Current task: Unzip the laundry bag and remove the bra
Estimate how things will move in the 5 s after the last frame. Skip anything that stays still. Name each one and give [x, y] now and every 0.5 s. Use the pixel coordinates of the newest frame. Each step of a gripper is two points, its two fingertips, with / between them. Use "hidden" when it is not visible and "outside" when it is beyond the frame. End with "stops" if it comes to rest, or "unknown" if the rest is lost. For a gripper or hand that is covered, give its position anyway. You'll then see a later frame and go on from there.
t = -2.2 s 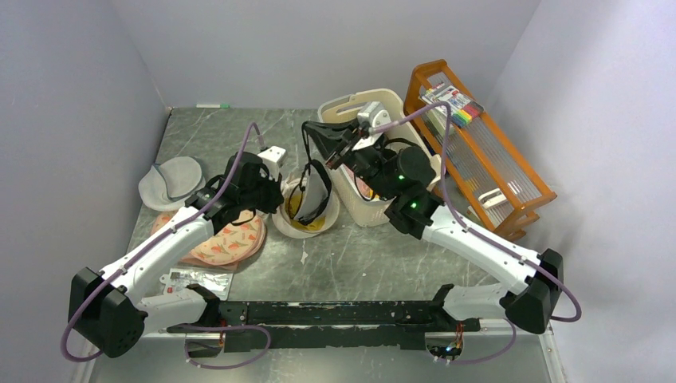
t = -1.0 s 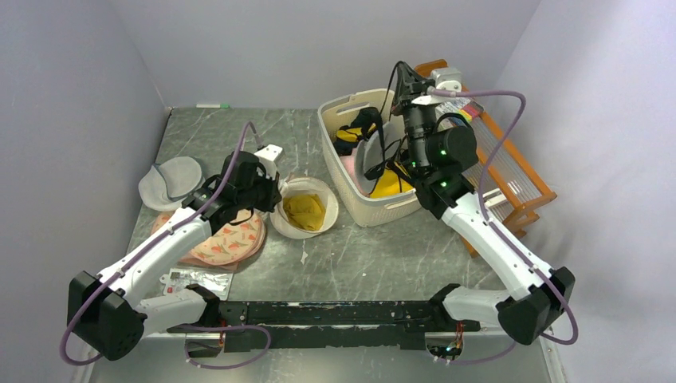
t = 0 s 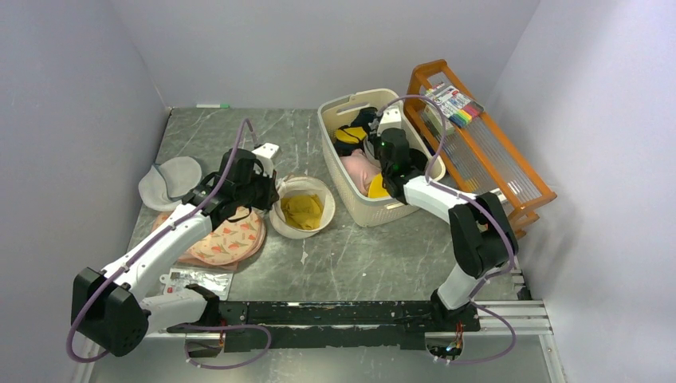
robot's right gripper: [383, 136]/[384, 136] [381, 143]/[385, 143] [355, 124]/[381, 118] [316, 160]/[332, 144] [295, 209]/[301, 200] [283, 237]/[286, 233] [291, 216]/[298, 209] [291, 215]/[302, 209] [285, 216]/[295, 212] [289, 204]/[290, 204] [298, 198]/[299, 197]

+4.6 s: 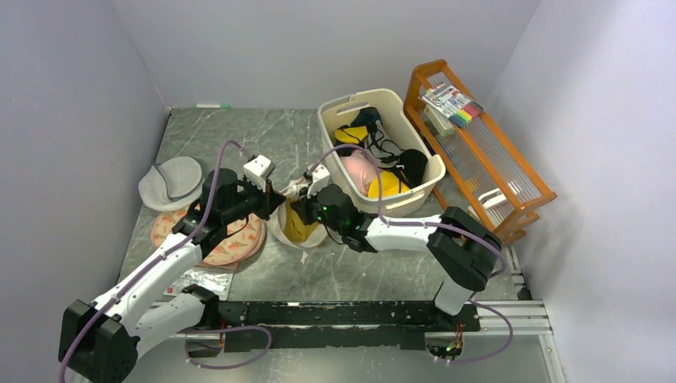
mustard yellow bra: [300, 220] [303, 211] [305, 202] [307, 194] [310, 184] [314, 170] [335, 161] [355, 150] [364, 151] [360, 146] [355, 145]
robot's right gripper: [291, 203]/[292, 203] [300, 193]/[301, 192] [302, 183]/[303, 182] [305, 160]/[306, 159] [308, 149]/[310, 149] [307, 131]/[308, 130] [333, 110]/[334, 109] [367, 97]/[368, 96] [380, 93]/[381, 93] [386, 88]/[388, 88] [367, 106]/[368, 106]

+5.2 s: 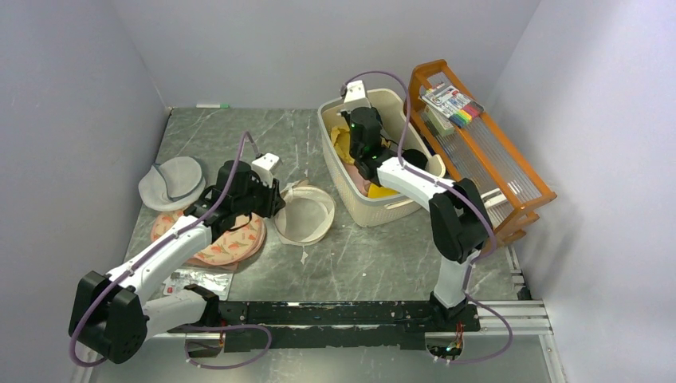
white round mesh laundry bag: [303, 214] [303, 214] [303, 214] [302, 214] [302, 214] [295, 205] [270, 182] [275, 181] [279, 188] [278, 188] [282, 196]
robot's left gripper: [280, 201]/[285, 204] [273, 195]/[293, 205] [265, 188]/[287, 196] [236, 199]/[256, 183] [268, 209]/[273, 188] [268, 176]/[268, 175] [239, 154]/[239, 154] [251, 164]/[251, 164] [257, 171]/[257, 171] [270, 181]/[270, 181] [280, 200]/[284, 209]
robot's right gripper: [365, 108]/[368, 108] [365, 101]/[385, 98] [327, 134]/[354, 120] [340, 153]/[368, 138] [347, 150]/[376, 135] stops

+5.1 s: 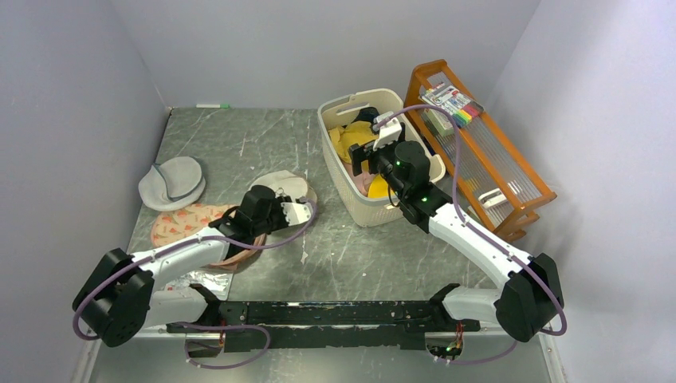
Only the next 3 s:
robot's left gripper: [283, 206]/[286, 214] [294, 198]/[305, 224] [289, 187]/[298, 198] [293, 206]/[299, 214] [292, 205]/[302, 217] [264, 156]/[288, 177] [206, 74]/[243, 84]
robot's right gripper: [349, 149]/[379, 135] [349, 148]/[379, 135] [349, 149]/[379, 135] [348, 150]/[378, 136] [348, 150]/[378, 137] [344, 148]/[374, 134] [409, 116]/[452, 110]

